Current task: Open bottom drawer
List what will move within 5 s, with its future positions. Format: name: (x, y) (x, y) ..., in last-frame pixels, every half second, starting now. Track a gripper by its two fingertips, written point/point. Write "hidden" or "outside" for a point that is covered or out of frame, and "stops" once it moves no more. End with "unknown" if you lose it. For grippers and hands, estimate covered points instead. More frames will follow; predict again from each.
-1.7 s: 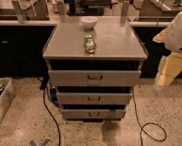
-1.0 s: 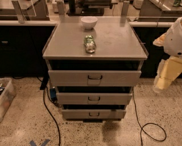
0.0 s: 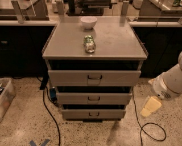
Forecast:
robot gripper with yellow fingers: (149, 82)/(142, 116) (147, 81)/(142, 117) (139, 85)/(138, 122) (135, 98)/(131, 133) (133, 106)/(128, 140) (133, 105)/(128, 140) (133, 107)/(127, 141) (132, 111)/(125, 142) (129, 115)/(121, 142) (126, 117)/(118, 141) (123, 115)/(113, 139)

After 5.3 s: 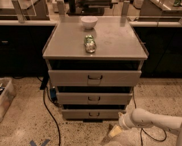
gray drawer with black handle: (94, 112) (94, 112) (94, 112) (94, 112) (94, 112) (94, 112) (94, 112) (94, 113) (94, 114) (94, 115) (94, 121)
robot gripper with yellow fingers: (119, 113)/(110, 136) (119, 113)/(109, 133) (120, 111)/(111, 129) (117, 108)/(110, 127) (112, 106)/(108, 123) (112, 106)/(107, 124) (111, 107)/(105, 125) (111, 108)/(104, 125) (112, 110)/(106, 128) (113, 113)/(108, 132) (116, 119)/(112, 138)

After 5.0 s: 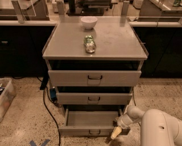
gray drawer with black handle: (94, 121) (94, 121) (94, 121) (94, 122) (94, 123) (94, 125) (94, 126) (94, 127) stops
robot gripper with yellow fingers: (116, 119)/(112, 138) (116, 119)/(112, 138) (116, 122)/(113, 140) (117, 125)/(115, 142) (119, 127)/(117, 144) (121, 129)/(119, 145) (123, 132)/(121, 145) (125, 135)/(123, 145) (123, 136)/(122, 145) (121, 135)/(119, 145) (118, 134)/(117, 145)

